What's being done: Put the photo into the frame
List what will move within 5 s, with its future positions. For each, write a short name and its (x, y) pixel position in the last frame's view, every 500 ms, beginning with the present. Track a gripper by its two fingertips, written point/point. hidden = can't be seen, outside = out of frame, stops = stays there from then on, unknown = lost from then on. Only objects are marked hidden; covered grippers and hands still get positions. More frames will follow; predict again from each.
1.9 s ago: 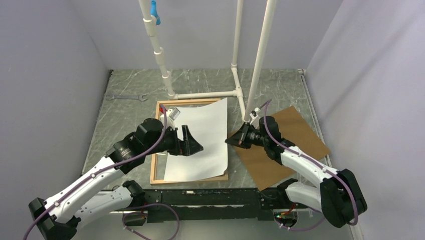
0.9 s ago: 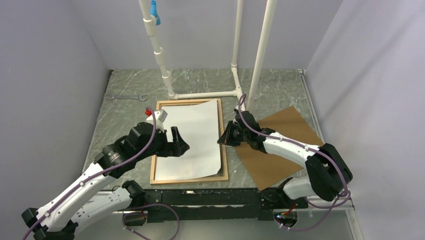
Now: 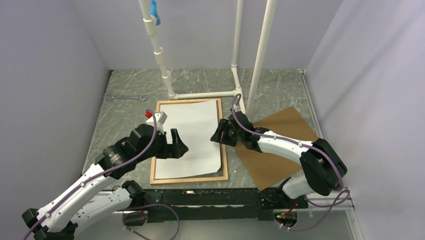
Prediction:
robot's left gripper: (170, 148)/(187, 148) (171, 152)/(188, 152) (188, 158)/(203, 159) (212, 149)/(226, 153) (230, 133)/(243, 138) (227, 128)/(241, 133) (228, 129)/(242, 134) (228, 129)/(243, 134) (229, 130)/(244, 135) (231, 130)/(245, 135) (234, 132)/(247, 137)
robot's right gripper: (211, 139)/(220, 141) (216, 140)/(231, 143) (223, 152)/(238, 156) (236, 152)/(248, 160) (253, 152)/(267, 164) (263, 160)/(278, 175) (263, 160)/(277, 176) (267, 145)/(282, 160) (302, 147)/(311, 165) (297, 160)/(304, 177) (292, 152)/(299, 170)

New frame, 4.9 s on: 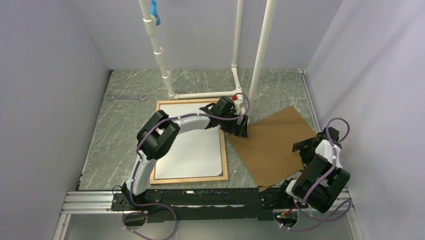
white photo sheet: (189, 140) (188, 141) (184, 141) (177, 140) (175, 140) stops
wooden picture frame: (189, 141) (187, 141) (183, 143) (176, 141) (175, 141) stops
brown backing board: (278, 147) (273, 141) (270, 135) (264, 135) (262, 136) (259, 128) (261, 125) (264, 122) (266, 121) stops
white PVC pipe stand: (212, 66) (208, 65) (206, 65) (205, 65) (205, 65) (202, 65) (202, 65) (202, 65) (204, 66) stops
robot's left gripper: (234, 132)/(247, 137) (234, 133)/(246, 137) (231, 135)/(243, 137) (231, 134)/(244, 136) (229, 131)/(243, 133) (224, 130)/(238, 134) (215, 131)/(229, 134) (205, 134)/(220, 137) (200, 139)/(215, 140) (202, 137)/(216, 139) (194, 142)/(209, 142)
robot's right gripper: (292, 154)/(299, 172) (293, 141)/(300, 158) (294, 126)/(300, 143) (286, 126)/(292, 142) (284, 129)/(291, 145) (282, 118)/(286, 131) (283, 122)/(284, 126) (291, 115)/(291, 115) (293, 112)/(293, 112) (289, 113)/(289, 113) (294, 112)/(294, 112)

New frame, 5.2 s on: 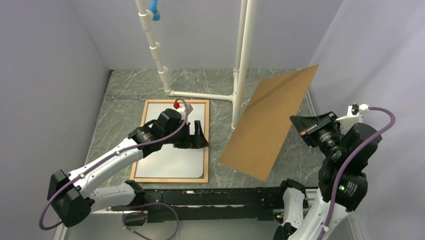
brown backing board: (268, 123) (257, 138) (245, 152) (230, 158) (223, 163) (244, 166) (263, 153) (252, 150) (259, 156) stops
robot's left gripper: (192, 144)/(208, 144) (169, 144)/(189, 142) (162, 141)/(182, 139) (163, 141)/(183, 139) (143, 140)/(166, 138) (140, 137)/(163, 136) (138, 137)/(161, 137) (161, 131)/(182, 132) (180, 122)/(197, 126) (194, 125)/(208, 130) (208, 125)/(220, 129)
robot's right gripper: (293, 116)/(293, 116) (280, 130)/(280, 130) (258, 160)/(258, 160) (254, 172)/(254, 172) (263, 148)/(263, 148) (277, 130)/(277, 131) (279, 128)/(279, 129) (283, 124)/(284, 126) (284, 124)/(292, 131) (284, 113)/(297, 128) (277, 124)/(290, 140)

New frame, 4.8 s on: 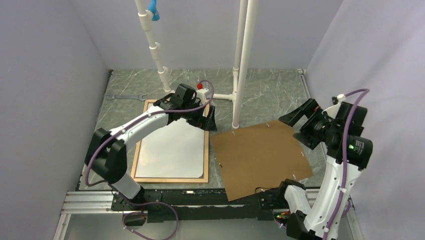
brown backing board: (260, 157) (260, 157) (260, 157) (262, 155) (263, 153) (261, 152) (240, 151) (227, 154) (227, 157) (218, 154) (205, 149)
robot's left gripper: (203, 124)/(216, 130) (213, 131)/(225, 134) (220, 138)/(227, 140) (223, 134)/(227, 137) (229, 143)/(234, 147) (229, 146)/(232, 150) (206, 149)/(210, 152) (190, 150)/(200, 159) (195, 153)/(200, 158) (199, 160)/(199, 160) (173, 159)/(173, 159)
robot's right gripper: (281, 117)/(293, 133) (273, 133)/(285, 148) (273, 129)/(285, 144) (274, 125)/(286, 140) (275, 122)/(287, 136) (274, 120)/(286, 134) (272, 114)/(283, 127) (269, 113)/(278, 125) stops

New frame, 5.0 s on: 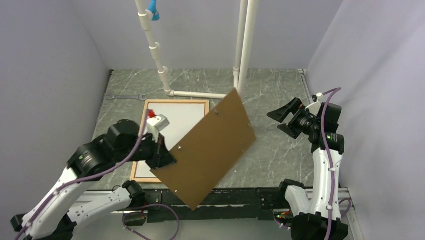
brown backing board: (206, 151) (193, 140) (181, 129) (173, 122) (178, 112) (175, 102) (171, 102) (173, 107) (175, 109) (178, 111) (180, 111)
robot's left gripper: (177, 160)/(177, 160) (160, 151)/(160, 151) (164, 147)/(164, 147) (159, 140)/(159, 140) (160, 131)/(160, 131) (151, 128)/(151, 128) (139, 139)/(139, 139) (143, 145)/(143, 145) stops
robot's right gripper: (268, 114)/(278, 125) (262, 120)/(271, 131) (243, 139)/(251, 148) (233, 148)/(243, 156) (224, 152)/(236, 158) (222, 127)/(230, 132) (217, 109)/(218, 112) (215, 107)/(216, 110) (215, 107)/(215, 111) (218, 109)/(217, 110) (219, 107)/(217, 108)

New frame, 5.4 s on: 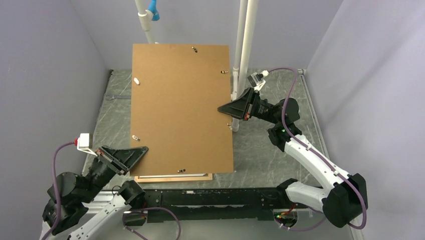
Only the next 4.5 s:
white photo sheet: (175, 139) (175, 139) (175, 139) (175, 139) (176, 140) (176, 142) (177, 144) (183, 144) (198, 143) (205, 142)
wooden picture frame: (175, 140) (175, 140) (175, 140) (175, 140) (176, 141) (176, 143) (177, 145) (183, 145) (198, 144) (205, 143)
brown backing board: (182, 110) (183, 121) (191, 128) (201, 133) (213, 130) (226, 124) (227, 123) (222, 118) (223, 120) (225, 127)
white PVC pipe stand: (206, 66) (206, 66) (205, 66) (205, 66) (210, 67) (221, 68) (224, 69) stops
robot's left gripper: (147, 146)/(147, 145) (143, 146)/(152, 141) (134, 140)/(156, 134) (135, 145)/(154, 138) (137, 149)/(153, 139) (138, 149)/(153, 139) (133, 151)/(149, 142) (144, 152)/(155, 148) (165, 152)/(173, 149) (166, 147)/(179, 142)
robot's right gripper: (218, 108)/(217, 109) (214, 115)/(214, 115) (214, 119)/(214, 120) (218, 125)/(218, 125) (231, 118)/(231, 118) (250, 115)/(250, 115) (250, 112)/(250, 112) (248, 107)/(248, 107) (249, 108)/(249, 109) (251, 114)/(251, 114)

